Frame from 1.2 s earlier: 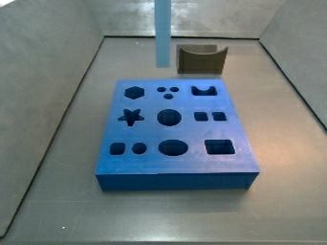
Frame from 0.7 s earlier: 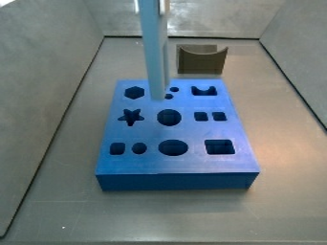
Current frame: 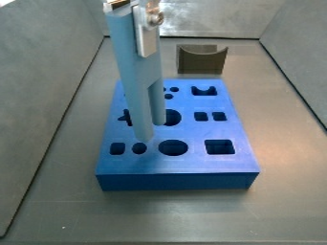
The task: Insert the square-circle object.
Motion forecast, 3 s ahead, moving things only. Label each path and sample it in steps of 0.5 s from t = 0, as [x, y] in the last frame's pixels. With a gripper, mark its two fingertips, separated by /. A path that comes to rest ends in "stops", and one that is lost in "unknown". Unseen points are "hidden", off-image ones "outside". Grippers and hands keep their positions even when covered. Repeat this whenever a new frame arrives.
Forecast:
light blue square-circle peg: [142, 71] [131, 78] [123, 83] [116, 88] [113, 96] [114, 107] [115, 116]
gripper: [151, 51]/[122, 44] [133, 63]/[115, 51] [114, 75]/[110, 58] [100, 82]/[107, 63] [100, 95]/[107, 75] [97, 106]/[104, 85] [106, 121]/[112, 100]

